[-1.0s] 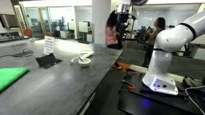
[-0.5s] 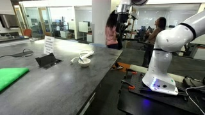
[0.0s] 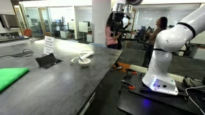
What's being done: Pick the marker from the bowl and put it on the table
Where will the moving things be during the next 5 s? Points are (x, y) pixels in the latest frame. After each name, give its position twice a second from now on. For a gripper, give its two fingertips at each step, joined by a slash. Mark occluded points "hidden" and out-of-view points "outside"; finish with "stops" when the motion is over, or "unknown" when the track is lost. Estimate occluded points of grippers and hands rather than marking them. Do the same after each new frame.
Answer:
blue marker: (82, 60) (82, 60) (82, 60) (82, 60) (82, 60) (82, 60) (82, 60) (82, 60) (90, 60) (97, 60) (101, 60)
gripper: (115, 36)/(112, 36) (100, 39)/(95, 41) (91, 48)/(86, 50) (86, 53)/(81, 55) (86, 56)/(81, 58) (85, 59)/(82, 61) (85, 62)/(83, 63) (83, 61)/(82, 61) (86, 55)/(86, 55) (98, 56)/(97, 56) (102, 60)/(100, 61)

